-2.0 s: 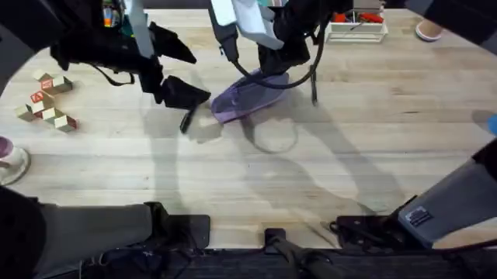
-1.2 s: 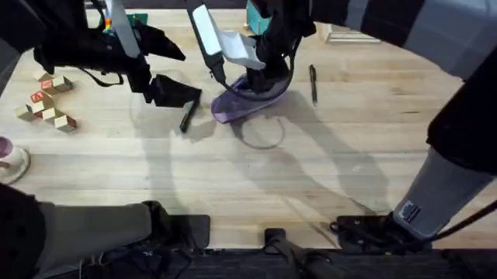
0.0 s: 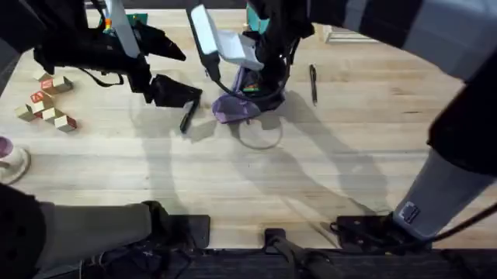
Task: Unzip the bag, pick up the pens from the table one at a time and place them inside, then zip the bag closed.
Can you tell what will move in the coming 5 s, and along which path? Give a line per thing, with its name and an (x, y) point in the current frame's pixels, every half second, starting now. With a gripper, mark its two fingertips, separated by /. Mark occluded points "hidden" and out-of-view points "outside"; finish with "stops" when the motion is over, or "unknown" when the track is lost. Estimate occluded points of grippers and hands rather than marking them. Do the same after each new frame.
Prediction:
black pen: (314, 84) (314, 84) (314, 84) (314, 84) (314, 84) (314, 84) (314, 84) (314, 84) (313, 84) (315, 56) (311, 45)
robot's right gripper: (259, 104)/(248, 72) (275, 67)/(295, 31) (317, 46)/(359, 35) (322, 39)/(365, 36) (309, 58)/(345, 55) (302, 75)/(335, 75) (301, 77)/(331, 81) (305, 79)/(322, 82) (317, 81)/(317, 81) (316, 56)/(316, 56) (314, 34)/(314, 34)

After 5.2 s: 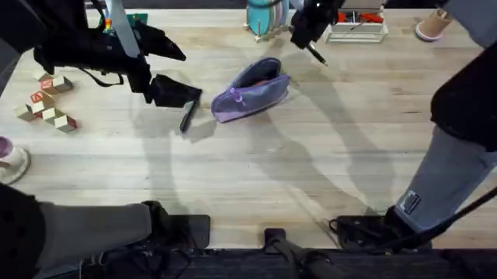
black pen: (308, 47) (294, 62) (291, 68) (282, 70) (277, 71) hidden hidden hidden hidden hidden hidden
robot's left gripper: (189, 59)/(203, 88) (189, 59)/(203, 88) (189, 59)/(203, 88) (189, 59)/(203, 88) (189, 60)/(203, 89) (189, 60)/(203, 89) (189, 60)/(203, 89) (189, 60)/(203, 89) (188, 59)/(203, 88) (175, 60)/(196, 81) (165, 70)/(192, 88)
robot's right gripper: (305, 42)/(305, 42) (288, 62)/(288, 62) (286, 69)/(286, 69) (279, 65)/(279, 65) (272, 78)/(272, 78) (253, 85)/(253, 85) (245, 89)/(244, 88) (256, 108)/(234, 80) (255, 98)/(236, 64) (268, 64)/(267, 18) (290, 38)/outside

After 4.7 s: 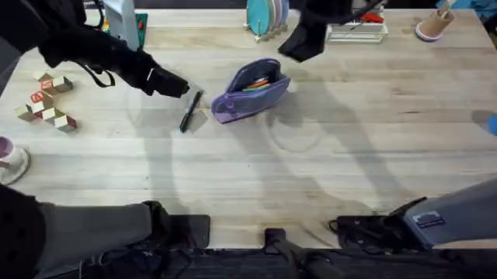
black pen: (191, 111) (191, 111) (191, 111) (191, 111) (191, 111) (191, 111) (191, 111) (192, 109) (193, 107) (200, 63) (243, 38)
robot's left gripper: (165, 67)/(190, 85) (164, 72)/(193, 89) (161, 77)/(191, 93) (163, 83)/(192, 100) (185, 100)/(207, 116) (185, 101)/(207, 116) (184, 102)/(206, 120) (194, 111)/(195, 112) (195, 107)/(195, 107) (196, 60)/(196, 60) (245, 41)/(245, 41)
robot's right gripper: (281, 47)/outside (290, 38)/outside (292, 43)/outside (293, 46)/(308, 4) (293, 46)/(308, 4) (292, 45)/(308, 2) (290, 40)/outside (290, 39)/outside (310, 35)/outside (316, 46)/(341, 0) (339, 43)/outside

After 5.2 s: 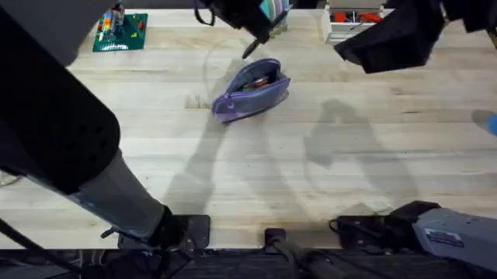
black pen: (267, 33) (281, 42) (263, 66) (252, 81) hidden hidden (252, 82) stops
robot's left gripper: (267, 35)/(267, 35) (282, 44)/(282, 44) (262, 80)/(262, 81) (246, 86)/(247, 87) (236, 77)/(259, 96) (230, 72)/(253, 92) (211, 53)/(235, 76) (202, 52)/(222, 73) (189, 87)/(206, 121) (176, 96)/(195, 132) (180, 90)/(198, 125)
robot's right gripper: (341, 42)/outside (340, 40)/outside (340, 40)/outside (341, 32)/outside (336, 34)/outside stops

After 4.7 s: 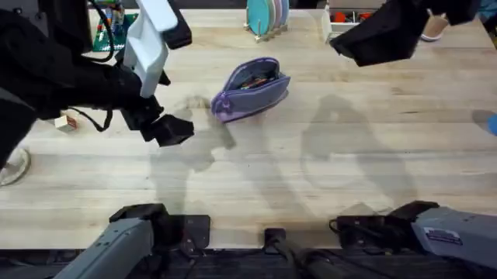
robot's right gripper: (336, 37)/outside (333, 39)/outside (310, 36)/(343, 5) (264, 69)/(301, 57) (238, 92)/(277, 76) (225, 89)/(271, 73) (224, 85)/(270, 70) (220, 97)/(261, 83) (212, 97)/(253, 92) (208, 96)/(247, 96) (212, 101)/(247, 102)

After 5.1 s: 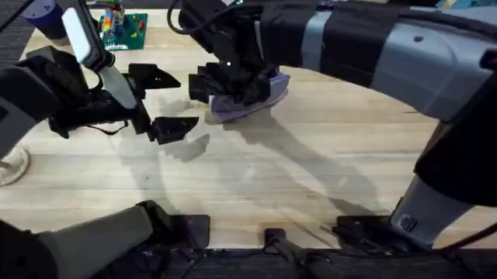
purple zippered pencil bag: (251, 91) (250, 91) (250, 91) (250, 90) (250, 87) (250, 83) (250, 80) (252, 76) (253, 70) (254, 73) (257, 96)
robot's right gripper: (213, 99)/(247, 101) (224, 97)/(236, 98) (226, 98)/(236, 98) (232, 99)/(233, 99) (233, 94)/(233, 94) (235, 84)/(235, 84) (236, 76)/(236, 76) (239, 69)/(239, 69) (239, 63)/(239, 63) (239, 66)/(244, 66) (223, 51)/(268, 52)

